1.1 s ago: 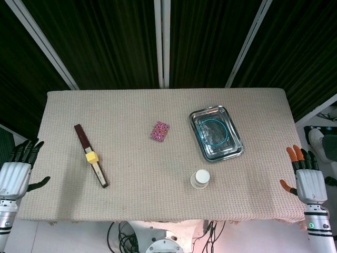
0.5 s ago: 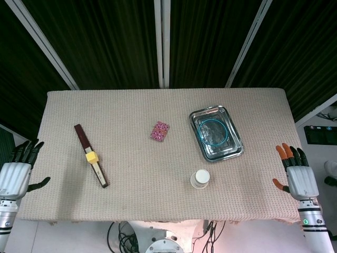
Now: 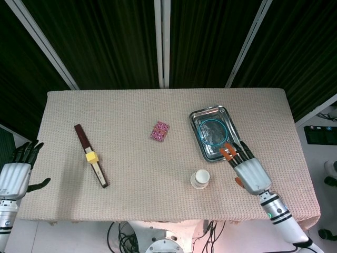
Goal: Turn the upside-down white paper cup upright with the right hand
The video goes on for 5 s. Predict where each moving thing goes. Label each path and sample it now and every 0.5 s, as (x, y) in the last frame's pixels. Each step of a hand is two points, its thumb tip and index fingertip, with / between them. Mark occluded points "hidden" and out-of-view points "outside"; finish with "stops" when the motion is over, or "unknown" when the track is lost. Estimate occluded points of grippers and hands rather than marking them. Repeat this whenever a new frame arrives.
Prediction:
white paper cup: (201, 179) (201, 179) (201, 179) (197, 176) (186, 169) (176, 163) (178, 162) (177, 163) (175, 163) stops
right robot hand: (236, 179)/(220, 149) (209, 184)/(194, 166) (200, 186)/(183, 168) (197, 181)/(181, 163) (188, 175)/(178, 152) (179, 169)/(175, 141) (183, 170)/(175, 138) (189, 171)/(168, 146) (179, 171)/(161, 154) (177, 170)/(157, 154) (175, 171)/(155, 146)

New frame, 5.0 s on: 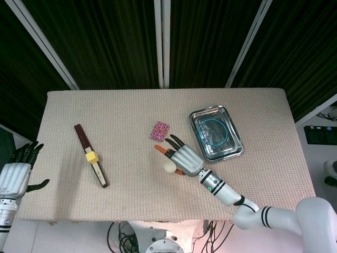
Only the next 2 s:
white paper cup: (173, 163) (173, 157) (177, 160) (183, 162) (185, 163)
right robot hand: (175, 171)/(155, 146) (173, 167)/(174, 132) (177, 168)/(178, 135) (198, 171)/(192, 135) (263, 173)/(264, 138)

